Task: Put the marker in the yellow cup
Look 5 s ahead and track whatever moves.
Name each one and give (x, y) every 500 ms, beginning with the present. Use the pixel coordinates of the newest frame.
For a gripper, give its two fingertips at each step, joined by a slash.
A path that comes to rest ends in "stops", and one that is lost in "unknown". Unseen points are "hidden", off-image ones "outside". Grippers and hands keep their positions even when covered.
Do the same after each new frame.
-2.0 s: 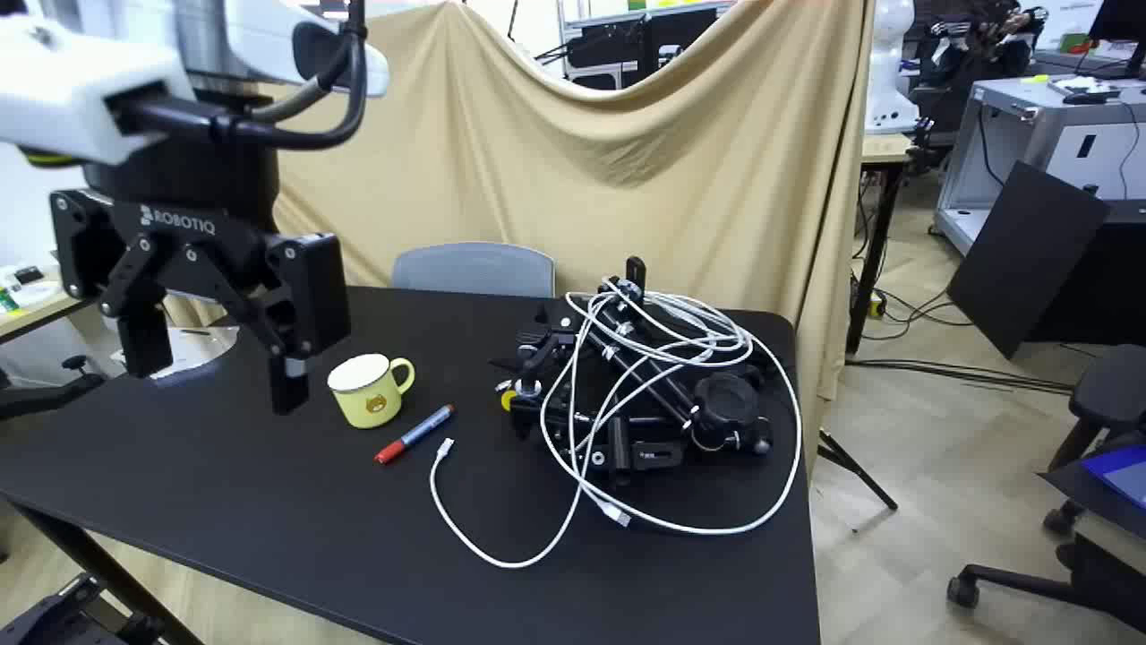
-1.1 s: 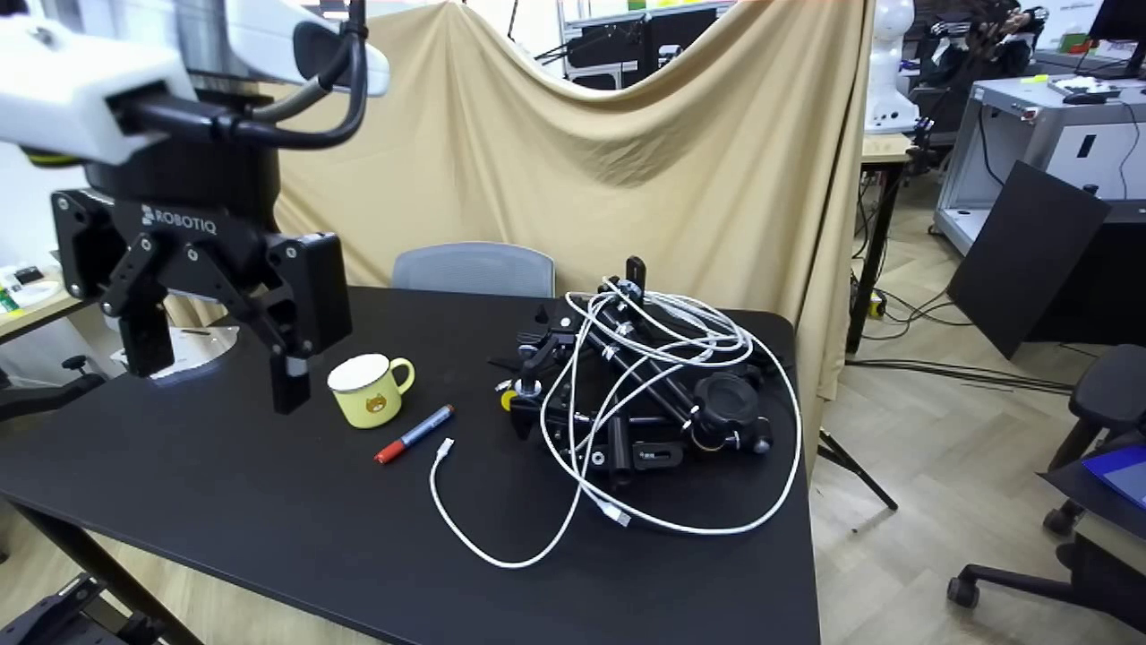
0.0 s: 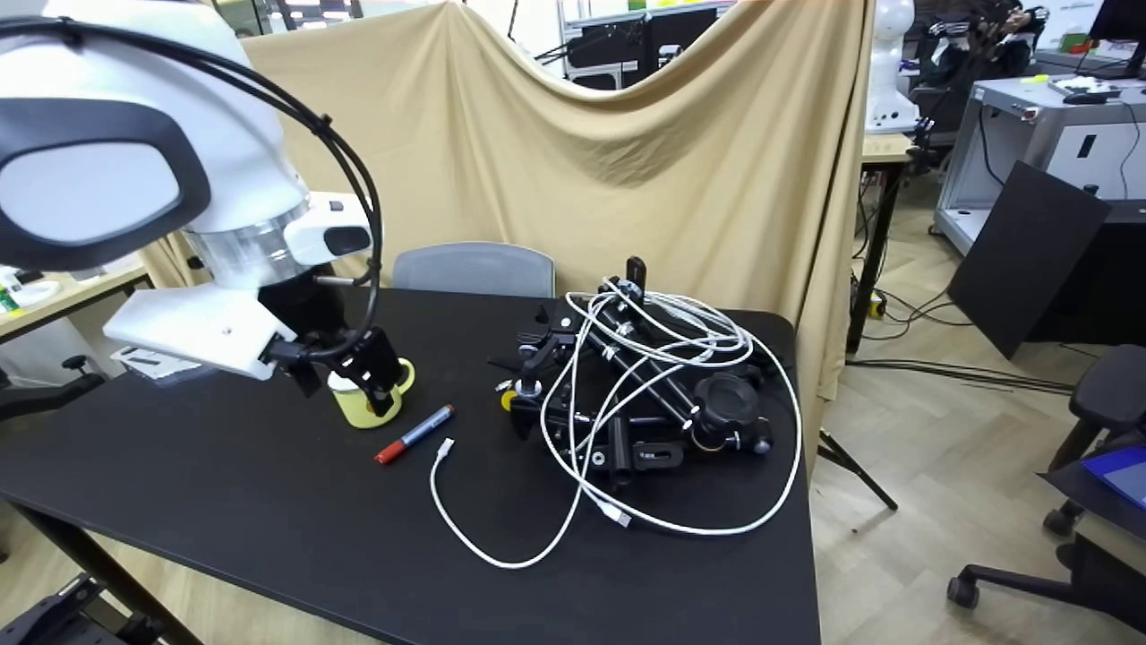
marker with red cap: (414, 435) (414, 435) (414, 435) (414, 435) (414, 435) (414, 435) (415, 435) (415, 430) (399, 414) (371, 395) (357, 388)
gripper: (384, 409)/(318, 392) (386, 410)/(320, 394) (408, 426)/(346, 415) (421, 431)/(368, 421) (425, 436)/(378, 423) (430, 438)/(386, 424) (429, 444)/(403, 436) (422, 440)/(412, 437) (419, 418)/(408, 416) (369, 394)/(356, 394) (338, 368)/(323, 370)

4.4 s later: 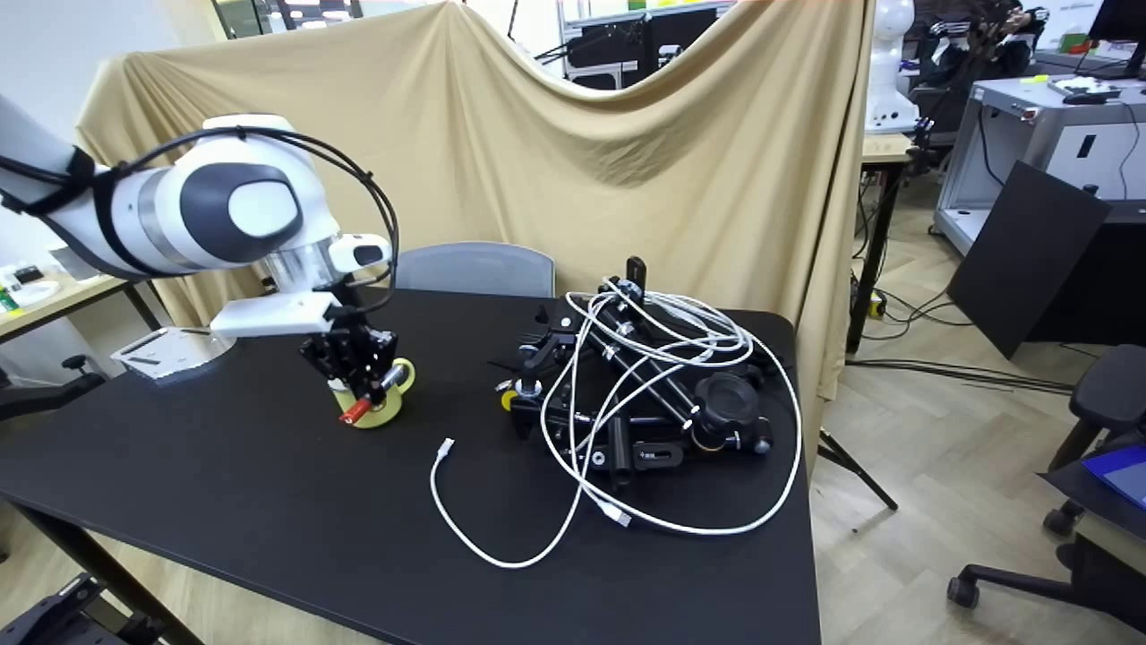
marker with red cap: (374, 396) (360, 389) (346, 382) (336, 376) (343, 375) (350, 375) (353, 374) (353, 374) (352, 375) (346, 376) (341, 367)
gripper: (380, 399)/(368, 400) (339, 371)/(325, 373) (337, 374)/(321, 376) (345, 384)/(330, 386) (358, 384)/(344, 386) (360, 384)/(346, 385) (364, 381)/(349, 383) (362, 380)/(348, 382) (363, 380)/(348, 383) (354, 385)/(339, 387) (349, 373)/(334, 376)

